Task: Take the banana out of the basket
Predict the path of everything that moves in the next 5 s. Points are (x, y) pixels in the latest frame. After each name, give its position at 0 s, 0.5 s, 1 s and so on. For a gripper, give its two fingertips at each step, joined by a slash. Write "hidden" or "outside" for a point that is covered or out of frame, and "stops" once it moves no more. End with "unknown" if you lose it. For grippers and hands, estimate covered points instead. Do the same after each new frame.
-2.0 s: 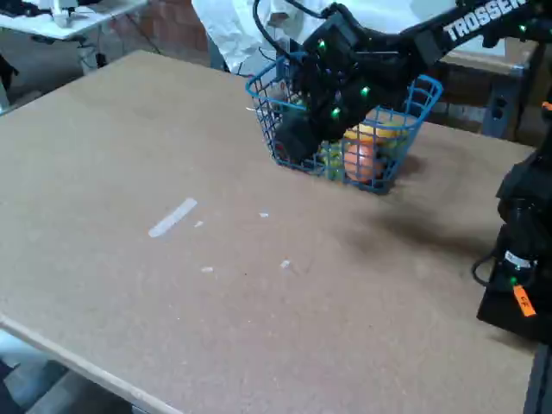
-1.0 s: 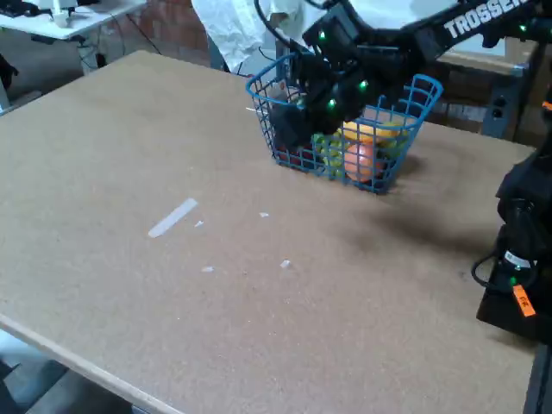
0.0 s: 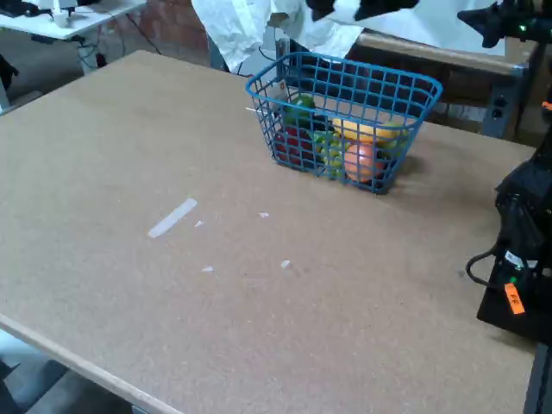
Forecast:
gripper: (313, 21)/(350, 20) (340, 38)/(383, 38) (333, 68)/(373, 65) (340, 75)/(378, 69) (340, 102)/(377, 95) (353, 108)/(389, 98) (350, 108)/(384, 98) (344, 112)/(378, 103) (344, 123)/(377, 112) (347, 129)/(379, 117) (345, 137)/(376, 124)

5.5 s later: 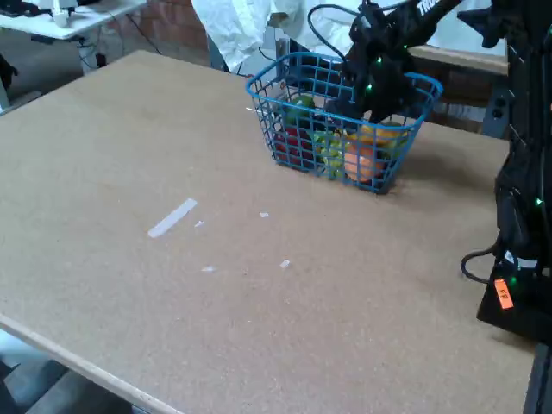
yellow banana: (373, 134) (375, 134) (377, 121) (372, 90) (355, 59) (317, 70) (291, 73) (267, 100) (244, 127) (220, 154) (213, 175)
gripper: (353, 132)/(367, 127) (360, 130)/(360, 129) (359, 121)/(360, 120) (354, 79)/(354, 79) (330, 52)/(331, 52) (295, 61)/(295, 61) (265, 66)/(266, 65) (228, 84)/(229, 83) (212, 123)/(212, 122) (209, 157)/(209, 157) (200, 183)/(200, 183)

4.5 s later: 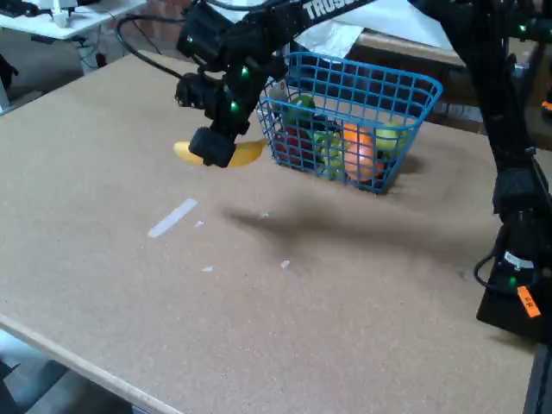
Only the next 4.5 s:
yellow banana: (220, 154) (213, 175) (207, 194) (209, 201) (209, 208) (209, 212) (208, 216) (210, 217) (212, 219) (214, 220)
gripper: (209, 157)/(209, 157) (200, 183)/(200, 183) (197, 197)/(197, 197) (201, 213)/(201, 213) (197, 209)/(197, 209) (197, 215)/(197, 215) (197, 216)/(197, 215) (192, 220)/(198, 208) (177, 175)/(184, 164) (168, 81)/(176, 71)

